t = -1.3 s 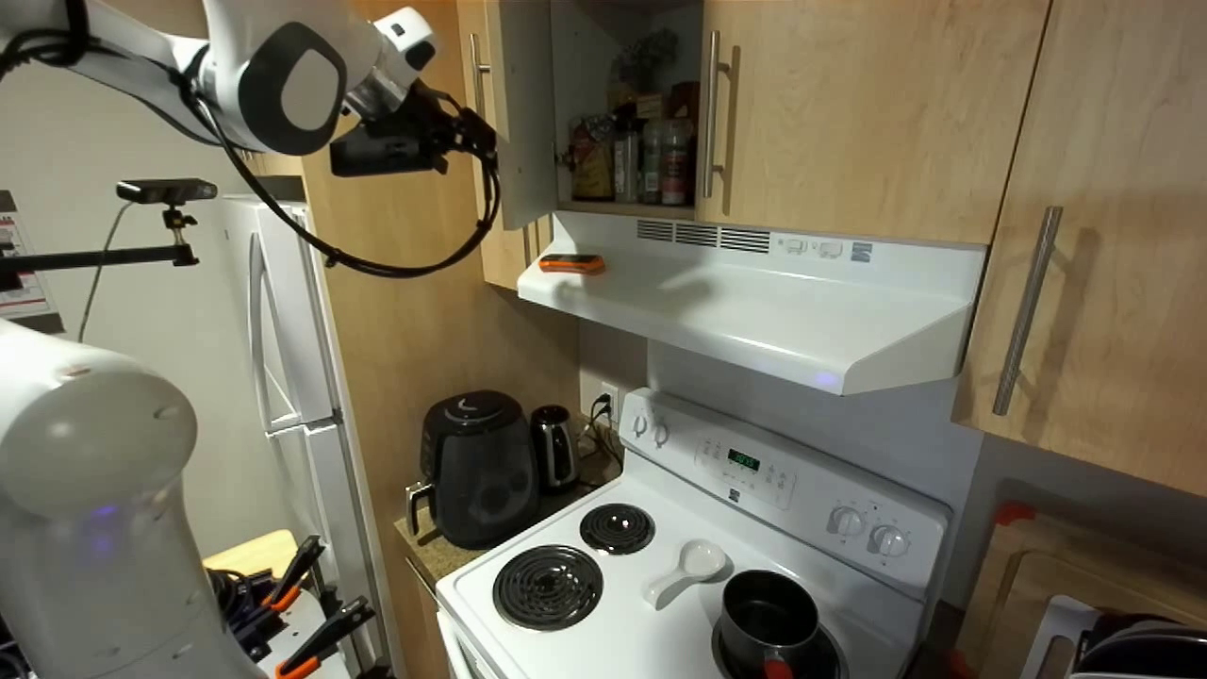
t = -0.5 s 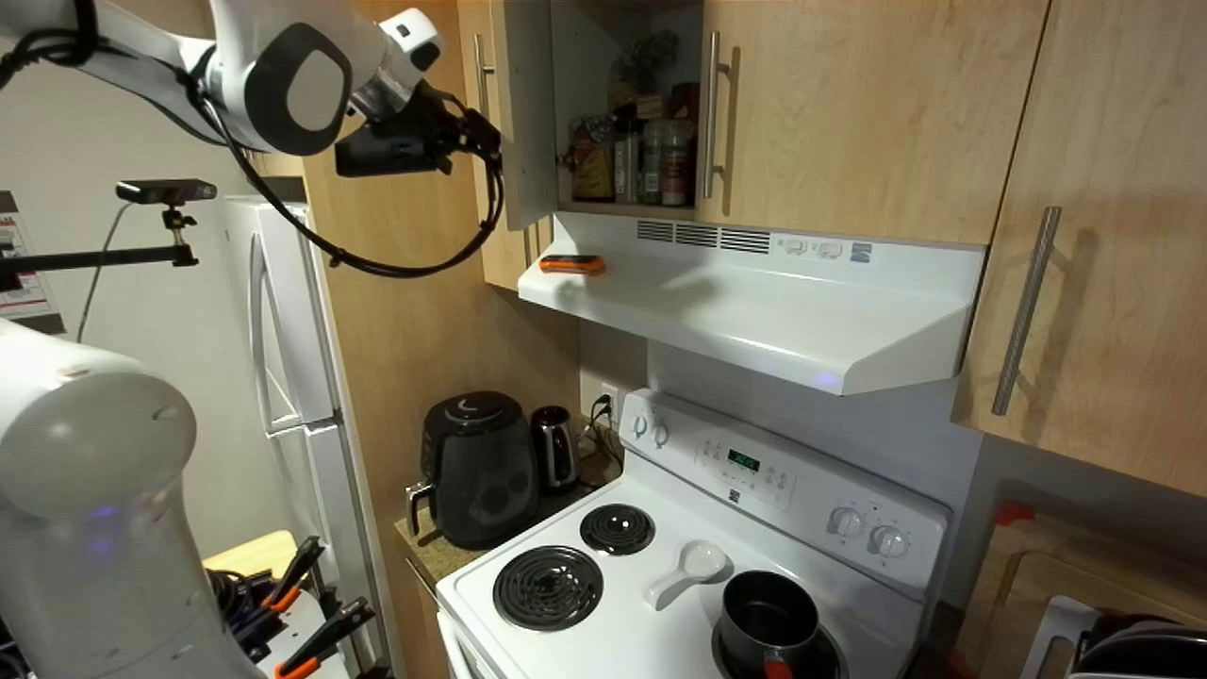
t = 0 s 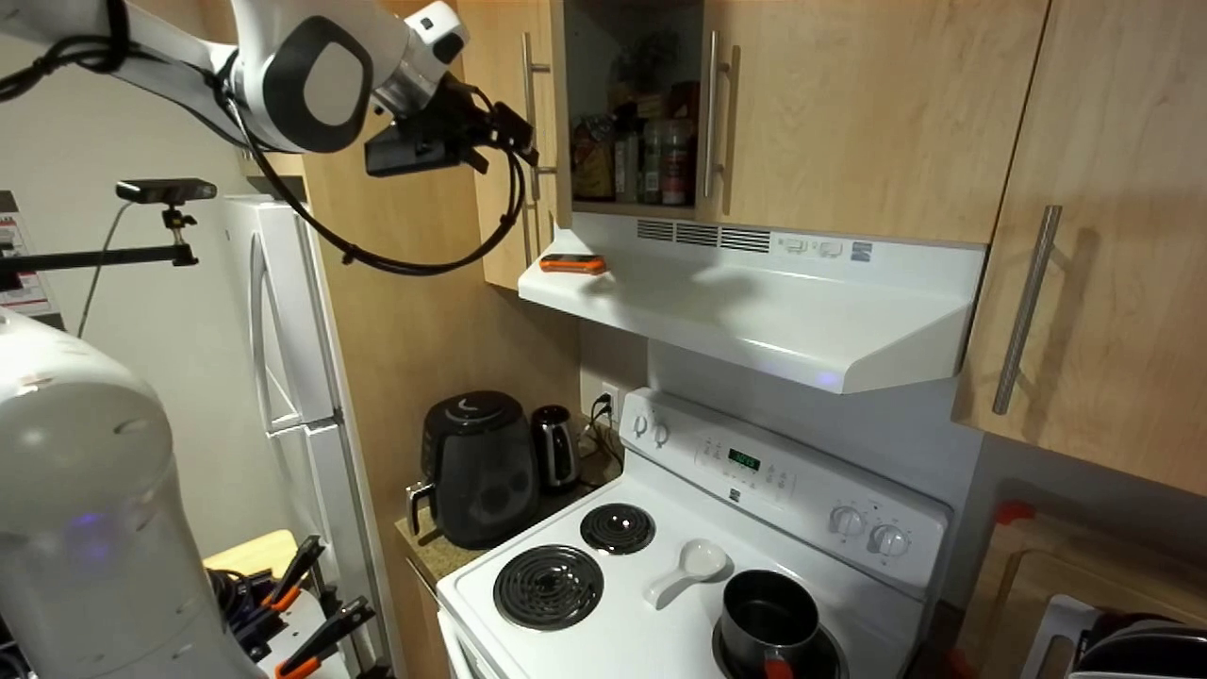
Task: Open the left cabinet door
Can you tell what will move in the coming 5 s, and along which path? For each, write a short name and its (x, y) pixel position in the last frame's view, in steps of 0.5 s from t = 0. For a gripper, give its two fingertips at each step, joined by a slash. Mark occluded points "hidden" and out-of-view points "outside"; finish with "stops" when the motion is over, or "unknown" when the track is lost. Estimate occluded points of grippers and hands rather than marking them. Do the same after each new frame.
wooden cabinet door with metal handle: (553, 102) (575, 102) (598, 102) (618, 102) stops
gripper: (532, 163)/(486, 169) (539, 165)/(494, 172) (534, 178)/(488, 181) (534, 178)/(488, 181) (534, 178)/(488, 181) (534, 178)/(488, 181) (534, 178)/(488, 181) (534, 178)/(488, 181) (538, 179)/(492, 181) (579, 186)/(532, 183) (600, 211)/(554, 196)

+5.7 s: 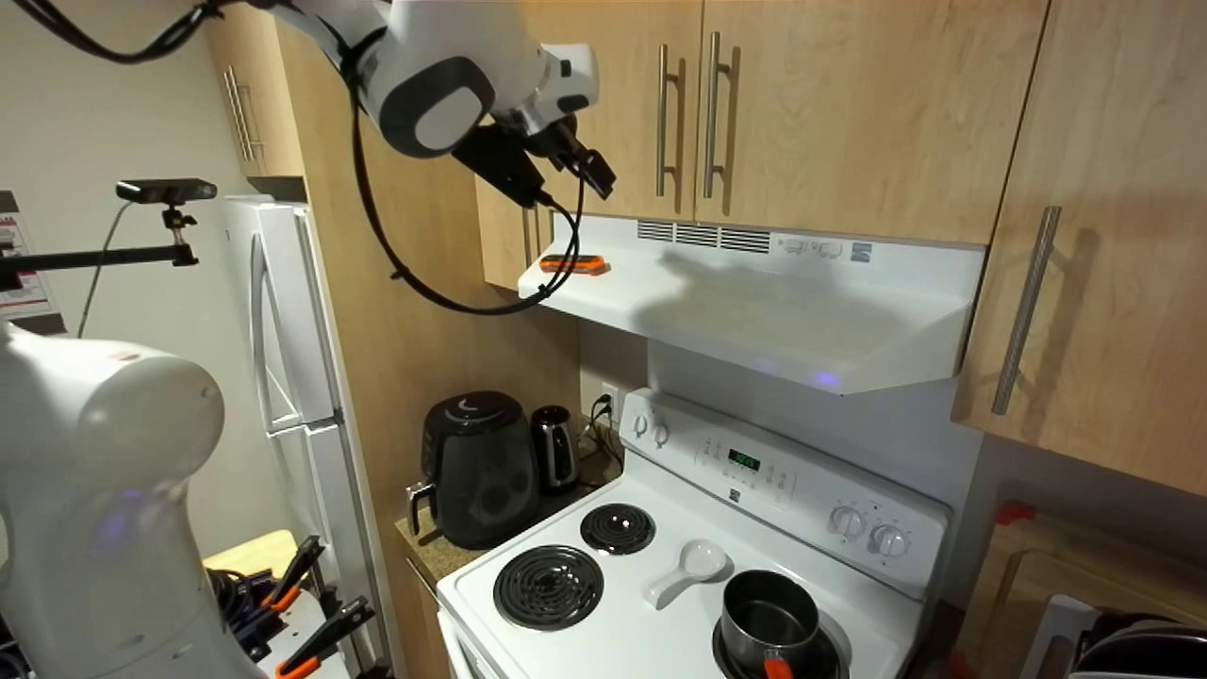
gripper: (604, 194)/(564, 168) (617, 193)/(574, 176) (642, 175)/(592, 173) (661, 155)/(608, 166) (687, 127)/(632, 144) (699, 117)/(643, 135) (676, 123)/(623, 138) (674, 128)/(622, 142) (678, 122)/(628, 138) (673, 124)/(634, 134) (670, 135)/(655, 139)

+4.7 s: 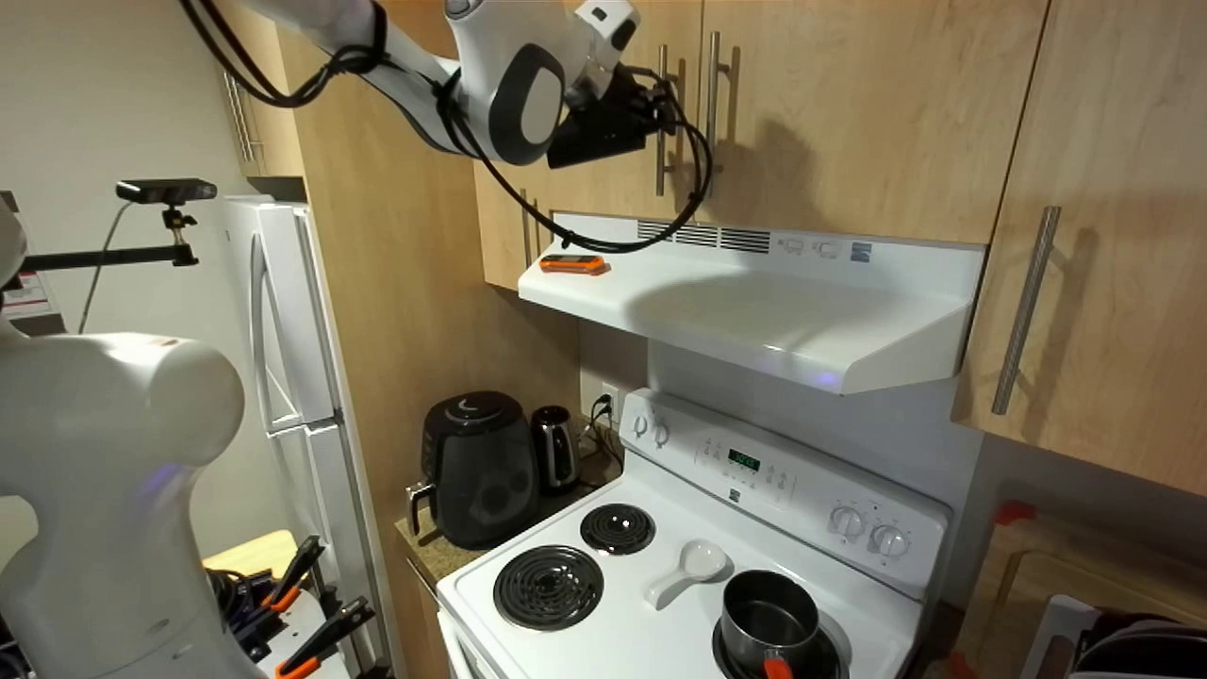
gripper: (671, 130)/(643, 137) (662, 137)/(658, 138) (670, 117)/(668, 118) (679, 105)/(651, 108) (684, 103)/(644, 108) (691, 108)/(638, 114) (692, 105)/(638, 111) (704, 103)/(650, 107) (702, 124)/(649, 124) (693, 143)/(650, 141) (679, 144)/(660, 143)

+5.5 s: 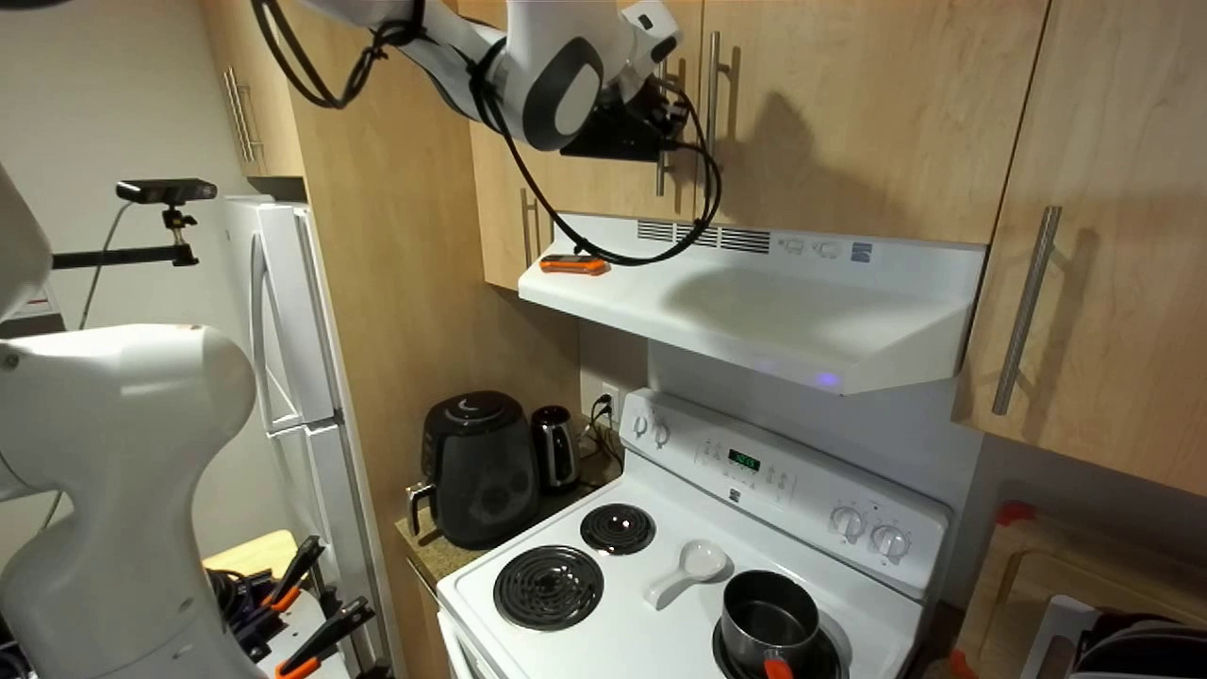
wooden cabinet door with metal handle: (624, 102) (619, 102) (610, 102) (599, 102) (586, 102) (576, 102) (569, 102) (565, 102) stops
gripper: (669, 143)/(661, 143) (660, 143)/(652, 143) (642, 143)/(634, 143) (621, 144)/(613, 144) (597, 144)/(589, 144) (572, 145)/(563, 144) (565, 145)/(556, 144) (561, 144)/(552, 144) (554, 145)/(545, 144) stops

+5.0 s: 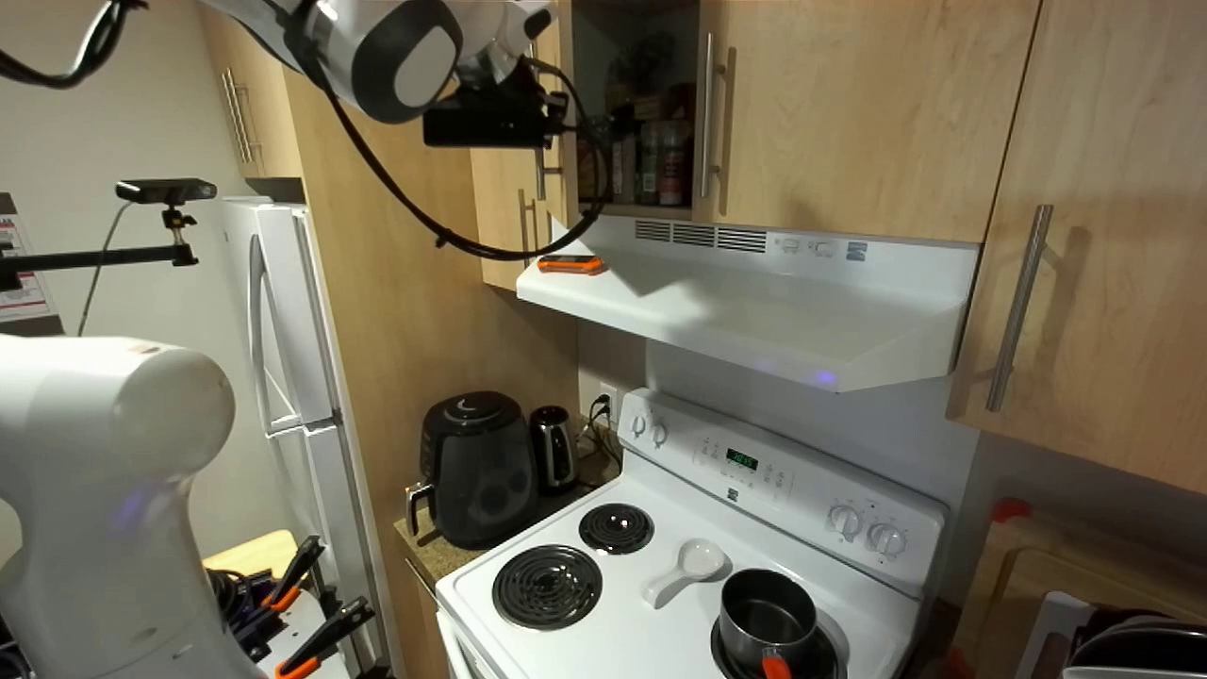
wooden cabinet door with metal handle: (556, 102) (556, 102) (556, 102) (553, 102) (550, 102) (543, 102) (524, 102) (504, 102) (487, 102) (473, 102) (464, 102)
gripper: (546, 144)/(537, 144) (546, 144)/(537, 144) (546, 144)/(537, 144) (549, 145)/(540, 145) (542, 145)/(533, 145) (524, 145)/(516, 145) (495, 146)/(487, 146) (466, 146)/(460, 147) (440, 146)/(435, 147) (415, 146)/(412, 148) (397, 147)/(389, 153)

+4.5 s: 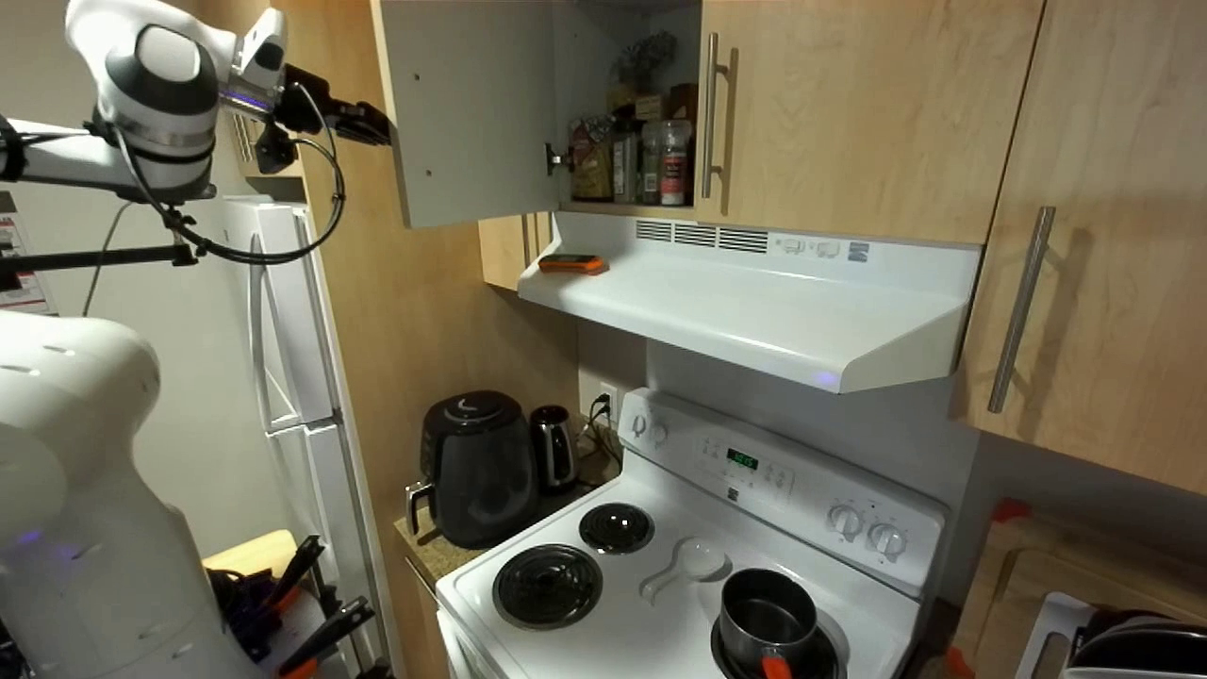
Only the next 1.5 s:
gripper: (417, 146)/(414, 148) (397, 147)/(389, 153) stops

